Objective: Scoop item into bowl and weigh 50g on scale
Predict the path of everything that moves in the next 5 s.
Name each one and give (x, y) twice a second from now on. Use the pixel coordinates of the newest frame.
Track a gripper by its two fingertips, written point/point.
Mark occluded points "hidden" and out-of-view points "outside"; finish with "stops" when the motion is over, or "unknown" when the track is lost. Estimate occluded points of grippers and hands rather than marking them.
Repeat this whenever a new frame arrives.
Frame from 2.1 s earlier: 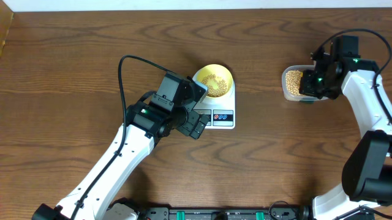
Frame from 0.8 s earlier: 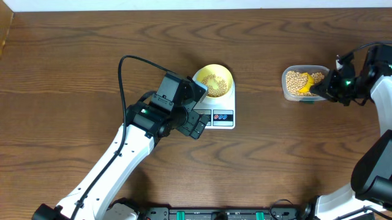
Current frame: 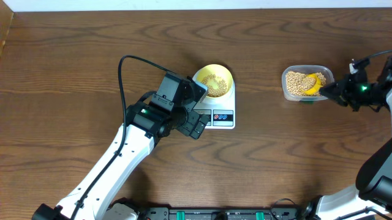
yellow measuring scoop: (313, 84) (316, 82) (312, 73) (289, 66) (245, 64) (231, 62) (222, 65) (223, 64) (222, 64) stops
robot's right gripper: (321, 91)/(321, 91) (326, 89)/(326, 89) (323, 82)/(323, 82) (303, 75)/(303, 75) (260, 71)/(260, 71) (240, 69)/(240, 69) (234, 72)/(234, 72) stops

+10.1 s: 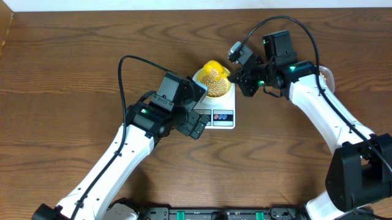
yellow measuring scoop: (216, 71) (215, 72) (216, 71) (217, 71) (217, 71) (217, 71) (218, 71) (218, 71) (218, 72) (227, 58) (276, 46)
robot's right gripper: (229, 78)/(229, 78) (227, 79)/(227, 79) (229, 78)/(229, 78) (230, 78)/(230, 78) (230, 78)/(230, 78) (230, 77)/(230, 77) (231, 76)/(231, 76) (231, 79)/(231, 79) (231, 79)/(231, 79) (231, 68)/(231, 68) (290, 59)/(290, 59)

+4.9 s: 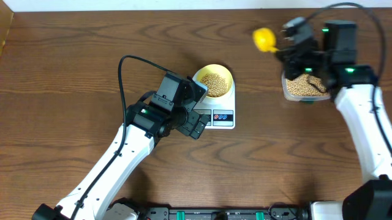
yellow measuring scoop: (266, 42) (316, 64) (313, 75) (308, 79) (304, 78) (299, 77) (298, 78) (304, 77) (312, 70) (293, 64) (263, 62)
robot's right gripper: (278, 55)/(278, 55) (321, 73)/(321, 73) (318, 86)/(318, 86) (316, 87)/(316, 87) (309, 85)/(309, 85) (304, 84)/(304, 84) (304, 84)/(304, 84) (312, 83)/(312, 83) (323, 79)/(323, 79) (312, 71)/(312, 71) (273, 71)/(273, 71)

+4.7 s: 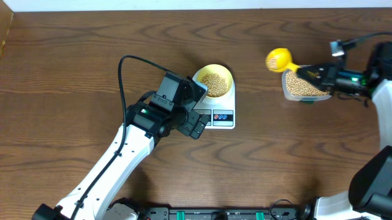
yellow measuring scoop: (282, 62) (251, 63) (242, 62) (230, 62) (227, 62) (226, 61) (226, 59) (224, 60) (223, 60) (223, 58) (223, 56)
robot's right gripper: (293, 72)/(293, 72) (266, 72)/(266, 72) (254, 70)/(254, 70) (243, 71)/(243, 71) (240, 72)/(240, 72) (240, 70)/(240, 70) (239, 69)/(239, 69) (233, 71)/(233, 71) (235, 69)/(235, 69) (235, 67)/(235, 67) (234, 65)/(234, 65)

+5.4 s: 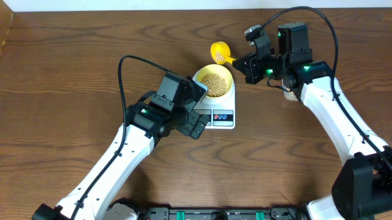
yellow measuring scoop: (223, 54) (223, 54) (222, 61) (222, 64) (222, 65) (222, 65) (223, 65) (222, 66) stops
robot's right gripper: (234, 64)/(234, 64) (234, 65)/(234, 65) (234, 72)/(234, 72) (235, 72)/(235, 72) (235, 73)/(235, 73) (235, 73)/(235, 73) (236, 74)/(236, 74) stops

